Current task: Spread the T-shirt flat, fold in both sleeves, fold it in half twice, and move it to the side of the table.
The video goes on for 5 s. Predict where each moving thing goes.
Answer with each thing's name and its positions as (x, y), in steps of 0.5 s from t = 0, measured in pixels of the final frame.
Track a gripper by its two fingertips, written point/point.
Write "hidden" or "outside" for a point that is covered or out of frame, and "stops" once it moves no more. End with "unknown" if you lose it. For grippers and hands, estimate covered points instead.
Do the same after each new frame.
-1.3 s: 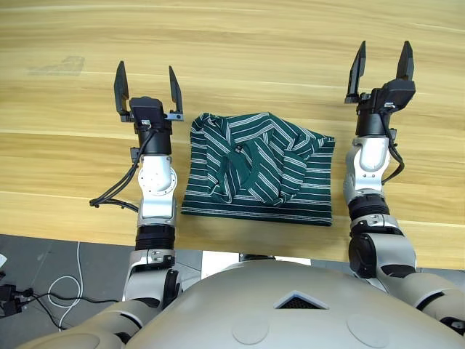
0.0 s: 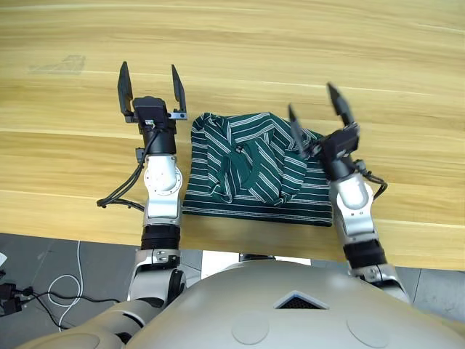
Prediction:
green striped T-shirt: (259, 171) (259, 171) (259, 171) (259, 171) (259, 171) (259, 170) (262, 164) (262, 162) (262, 162) (257, 158) (251, 153)
left gripper: (125, 62)/(173, 64) (126, 62)/(173, 64) (126, 62)/(174, 64) (127, 62)/(174, 64) (127, 62)/(174, 65) (130, 64)/(175, 64) (196, 133)/(232, 150) (232, 161)/(261, 185) (238, 167)/(257, 181) (212, 144)/(225, 154) (179, 116)/(187, 121)
right gripper: (289, 105)/(328, 83) (274, 134)/(303, 111) (258, 163)/(278, 140) (243, 192)/(252, 169) (246, 185)/(250, 179) (260, 145)/(263, 141) (277, 98)/(280, 93) (274, 88)/(278, 84) (273, 89)/(276, 84) (281, 88)/(284, 84) (291, 88)/(295, 84)

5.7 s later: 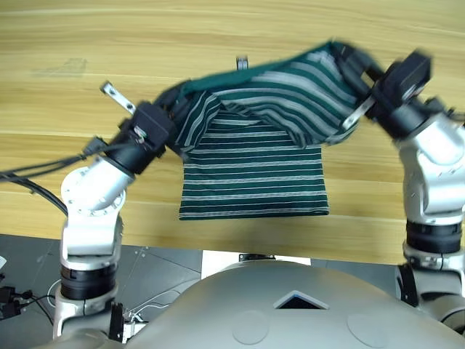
green striped T-shirt: (260, 131) (263, 40) (298, 22) (284, 66) (282, 100) (274, 115) (267, 129) (265, 138) (271, 140) (286, 150) (286, 161)
left gripper: (185, 82)/(191, 88) outside outside (224, 103)/(226, 108) (213, 118)/(217, 128) (192, 82)/(204, 106) (171, 47)/(191, 84) (164, 44)/(185, 85) (178, 87)/(189, 118) (220, 157)/(222, 183) (222, 137)/(224, 168)
right gripper: (330, 49)/(335, 43) outside outside (307, 35)/(308, 32) (319, 99)/(320, 90) (316, 130)/(319, 113) (313, 161)/(317, 136) (319, 175)/(324, 146) (339, 166)/(343, 137) (347, 182)/(350, 154) (342, 185)/(345, 155)

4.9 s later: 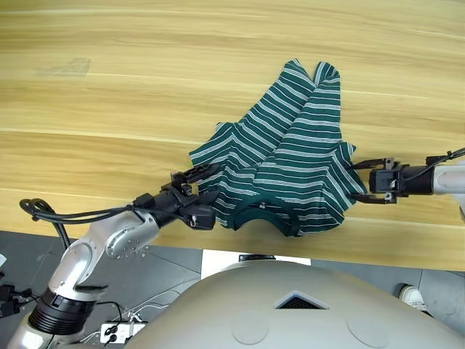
green striped T-shirt: (286, 161) (286, 160) (286, 156) (279, 154) (271, 160) (272, 176) (274, 180) (274, 181) (274, 181) (282, 176) (282, 174)
left gripper: (222, 165)/(220, 191) (223, 26)/(238, 74) (249, 56)/(256, 91) (237, 81)/(242, 109) (198, 104)/(209, 132) (210, 115)/(219, 142) (211, 124)/(219, 151) (198, 38)/(218, 76) (217, 56)/(228, 83) (222, 71)/(230, 95) (214, 70)/(226, 97)
right gripper: (347, 196)/(347, 168) (324, 142)/(336, 105) (318, 130)/(325, 98) (316, 124)/(321, 95) (320, 132)/(326, 105) (320, 157)/(322, 128) (325, 160)/(327, 132) (309, 89)/(323, 56) (311, 82)/(322, 54) (336, 80)/(354, 55) (321, 70)/(344, 44)

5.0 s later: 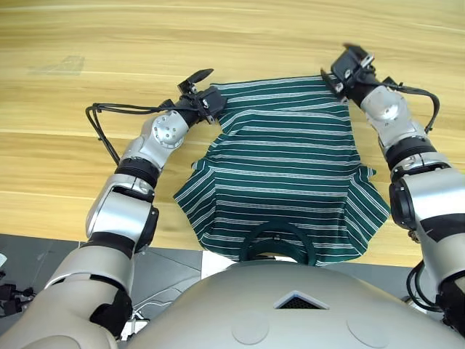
green striped T-shirt: (282, 174) (280, 172) (280, 172) (292, 165) (296, 162) (296, 162) (288, 158) (276, 149) (271, 145) stops
left gripper: (214, 70)/(226, 97) (196, 13)/(209, 44) (120, 0)/(182, 0) (129, 0)/(194, 0) (190, 1)/(225, 39) (246, 48)/(260, 79) (257, 63)/(264, 93) (236, 57)/(246, 89) (158, 14)/(206, 22) (142, 116)/(174, 111) (156, 176)/(171, 167)
right gripper: (321, 70)/(344, 44) (322, 0)/(367, 0) (249, 93)/(257, 61) (277, 81)/(288, 55) (282, 58)/(299, 26) outside (407, 0)/(450, 0) (404, 0)/(448, 0) (401, 0)/(447, 0) (442, 0)/(459, 2) (462, 0)/(464, 4)

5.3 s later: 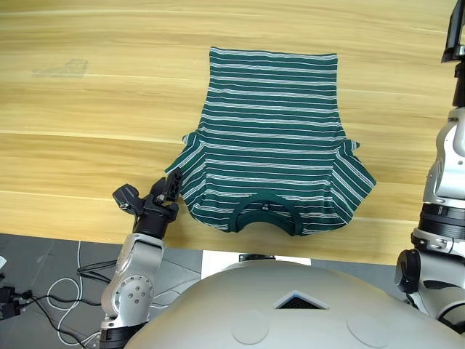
left gripper: (166, 178)/(179, 168) (166, 178)/(174, 172) (170, 170)/(174, 167) (193, 172)/(196, 171) (219, 178)/(225, 180) (209, 162)/(220, 171) (200, 146)/(216, 161) (22, 102)/(47, 97) (16, 111)/(41, 103) (31, 115)/(55, 109) (46, 118)/(71, 114)
right gripper: (461, 0)/(464, 4) (458, 0)/(464, 2) (454, 0)/(464, 1) (449, 0)/(464, 0) (442, 8)/(464, 7) (434, 27)/(461, 26) (426, 46)/(458, 44) (385, 155)/(399, 152) (368, 185)/(378, 177) (375, 188)/(381, 179) (374, 184)/(382, 177)

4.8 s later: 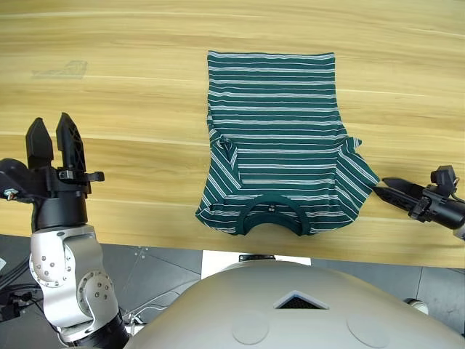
left gripper: (39, 118)/(63, 113) (56, 119)/(82, 116) (62, 122)/(88, 119) (68, 122)/(93, 119) (71, 122)/(96, 120) (74, 123)/(98, 121) (79, 121)/(103, 119) (87, 121)/(111, 120) (96, 123)/(121, 122) (143, 146)/(155, 155) (174, 162)/(177, 177)
right gripper: (373, 188)/(382, 179) (376, 177)/(381, 173) (373, 181)/(376, 179) (375, 174)/(379, 171) (371, 179)/(375, 176) (367, 178)/(370, 175) (350, 167)/(353, 164) (328, 174)/(331, 167) (302, 191)/(305, 180) (328, 187)/(332, 170) (349, 181)/(355, 162)

